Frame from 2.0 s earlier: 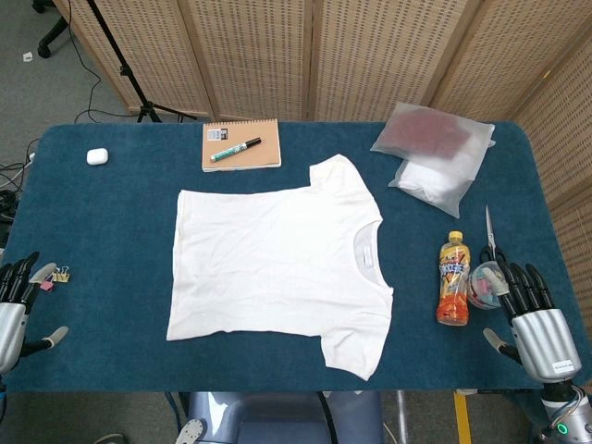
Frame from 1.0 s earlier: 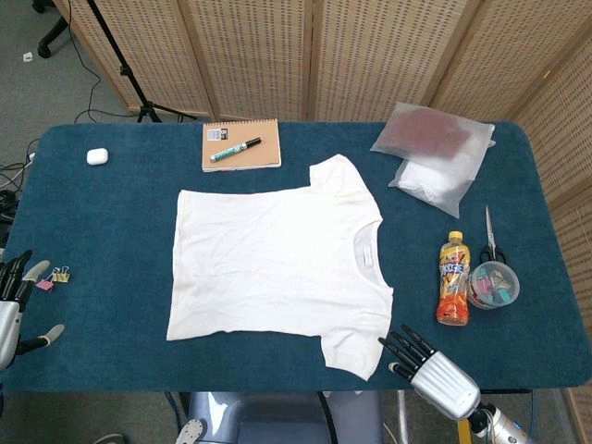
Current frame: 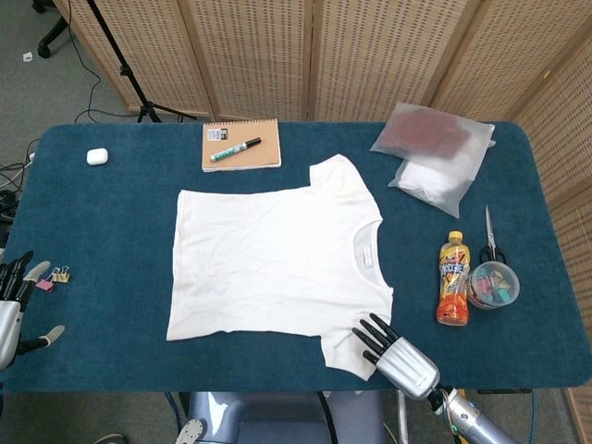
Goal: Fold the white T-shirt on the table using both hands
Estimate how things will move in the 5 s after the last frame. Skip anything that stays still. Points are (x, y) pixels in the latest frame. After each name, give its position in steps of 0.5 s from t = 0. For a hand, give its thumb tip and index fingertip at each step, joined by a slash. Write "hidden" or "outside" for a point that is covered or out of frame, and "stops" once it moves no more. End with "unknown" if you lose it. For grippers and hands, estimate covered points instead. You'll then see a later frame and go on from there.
left robot hand: (63, 327)/(49, 263) (64, 327)/(50, 263) (65, 327)/(51, 263) (66, 327)/(52, 263) (65, 327)/(51, 263) (65, 327)/(51, 263) (84, 340)/(78, 276) (119, 352)/(123, 297) (150, 352)/(158, 312) (170, 347)/(179, 311) (174, 340)/(181, 314)
right robot hand: (372, 364)/(364, 353) (364, 363)/(352, 349) (361, 360)/(348, 346) (358, 358)/(344, 343) (357, 358)/(343, 342) (356, 358)/(342, 342) (359, 359)/(346, 344) (363, 358)/(350, 344) (365, 354)/(353, 341) stops

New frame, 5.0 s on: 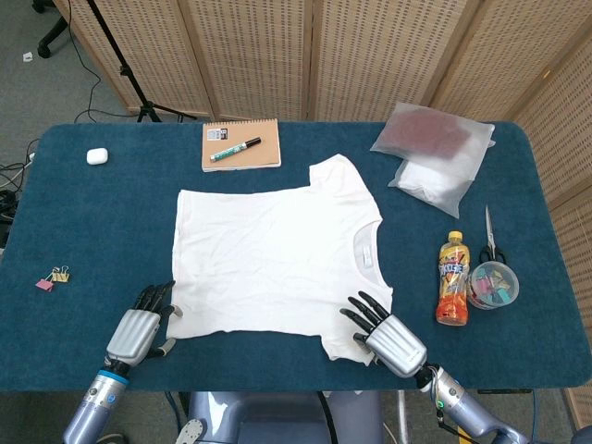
white T-shirt: (285, 265) (285, 265) (285, 265) (283, 267) (274, 287) (273, 302) (271, 288) (275, 264) (275, 254) stops
left robot hand: (174, 340)/(181, 314) (173, 334)/(177, 325) (171, 329)/(176, 325) (160, 341)/(166, 335) (142, 363)/(148, 358) (141, 377)/(146, 373) (154, 331)/(159, 327) (161, 277)/(166, 271) (170, 241)/(175, 236) (166, 239)/(170, 234) (164, 239)/(157, 208)
right robot hand: (367, 352)/(355, 339) (369, 349)/(357, 336) (369, 351)/(357, 338) (370, 366)/(358, 354) (371, 390)/(357, 381) (369, 413)/(355, 404) (366, 358)/(354, 345) (357, 269)/(349, 259) (351, 218)/(345, 206) (352, 211)/(348, 197) (352, 207)/(347, 194)

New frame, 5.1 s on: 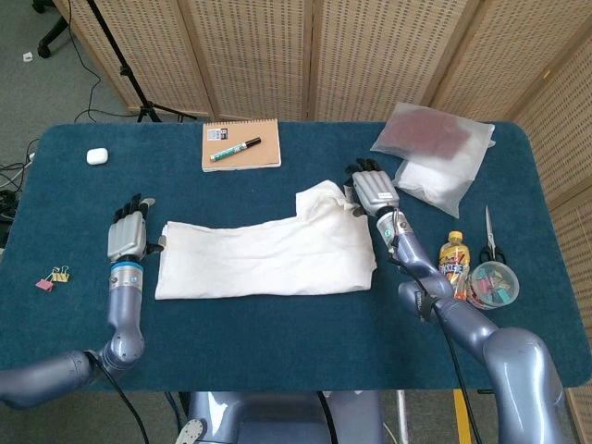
white T-shirt: (274, 250) (273, 247) (273, 247) (273, 247) (273, 247) (273, 247) (273, 247) (273, 247) (273, 247) (270, 247) (244, 244)
left robot hand: (164, 239)/(154, 201) (149, 233)/(136, 192) (142, 235)/(129, 194) (141, 249)/(131, 206) (144, 247)/(135, 204) (162, 240)/(162, 204) (171, 241)/(173, 218) (169, 239)/(169, 224) (165, 237)/(166, 228) (156, 234)/(158, 227) (124, 231)/(124, 224)
right robot hand: (352, 205)/(347, 193) (345, 192)/(343, 177) (348, 183)/(350, 123) (361, 206)/(358, 140) (446, 289)/(446, 222) (456, 303)/(465, 242) (460, 300)/(469, 239) (458, 300)/(467, 239) (457, 301)/(466, 240) stops

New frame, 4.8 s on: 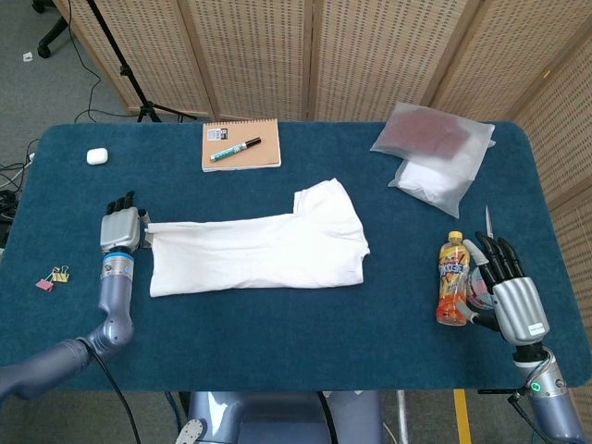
white T-shirt: (267, 246) (218, 243) (182, 241) (188, 240) (203, 238) (220, 236) (230, 235) stops
left robot hand: (149, 232)/(150, 225) (97, 231)/(97, 223) (71, 230)/(70, 222) (112, 223)/(109, 214) (152, 213)/(152, 203) (195, 207)/(196, 197) (229, 203)/(230, 195) (248, 205)/(248, 199) (263, 214)/(261, 180) (230, 235)/(234, 192) (198, 251)/(208, 219)
right robot hand: (456, 303)/(464, 241) (456, 305)/(462, 243) (454, 306)/(459, 243) (454, 306)/(460, 243) (456, 306)/(463, 243) (460, 303)/(469, 240) (465, 300)/(475, 237) (468, 296)/(482, 233) (470, 296)/(484, 232) (468, 299)/(478, 235) (466, 300)/(475, 236)

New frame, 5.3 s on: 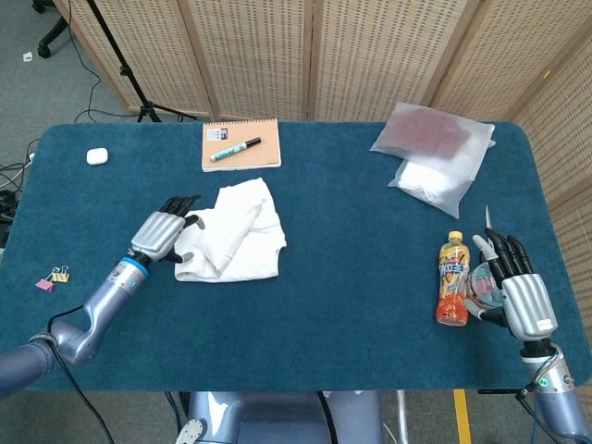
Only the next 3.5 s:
left robot hand: (192, 255)/(204, 228) (200, 254)/(210, 235) (203, 247)/(209, 239) (214, 245)/(221, 236) (240, 254)/(249, 245) (266, 263)/(280, 251) (265, 259)/(286, 229) (250, 260)/(269, 211)

